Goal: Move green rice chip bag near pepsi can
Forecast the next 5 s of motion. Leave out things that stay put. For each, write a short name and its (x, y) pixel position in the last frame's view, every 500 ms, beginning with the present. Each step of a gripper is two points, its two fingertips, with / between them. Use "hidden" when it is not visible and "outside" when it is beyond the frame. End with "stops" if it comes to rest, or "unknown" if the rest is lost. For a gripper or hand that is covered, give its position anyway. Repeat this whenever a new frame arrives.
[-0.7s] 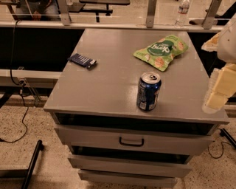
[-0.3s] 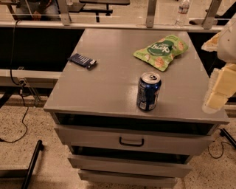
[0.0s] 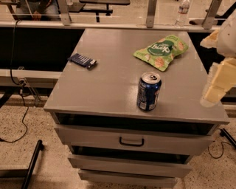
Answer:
green rice chip bag: (162, 52) (162, 52) (162, 52) (162, 52) (162, 52) (162, 52) (162, 52) (162, 52) (161, 52) (159, 51) (156, 49)
robot gripper: (200, 44)/(205, 105) (199, 25)/(200, 79) (197, 13)/(192, 63) (192, 8)/(183, 54) (185, 11)/(176, 53) (181, 18)/(172, 57) (177, 25)/(168, 61) (173, 32)/(164, 66) (169, 36)/(159, 68) (164, 41)/(156, 66) (158, 52)/(155, 62)

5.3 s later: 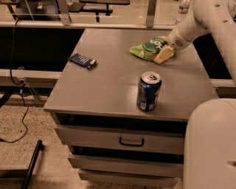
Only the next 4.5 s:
green rice chip bag: (156, 49) (156, 51) (162, 55) (168, 60) (172, 65) (174, 71) (174, 76) (173, 77) (171, 78) (171, 79)
robot gripper: (157, 55)/(155, 61) (158, 50)/(157, 56) (163, 48)/(163, 55) (170, 50)/(170, 58) (174, 55)/(175, 63) (177, 59)/(177, 68) (177, 63)/(176, 73) (175, 65)/(174, 75) (173, 66)/(173, 76) (177, 51)/(180, 88)

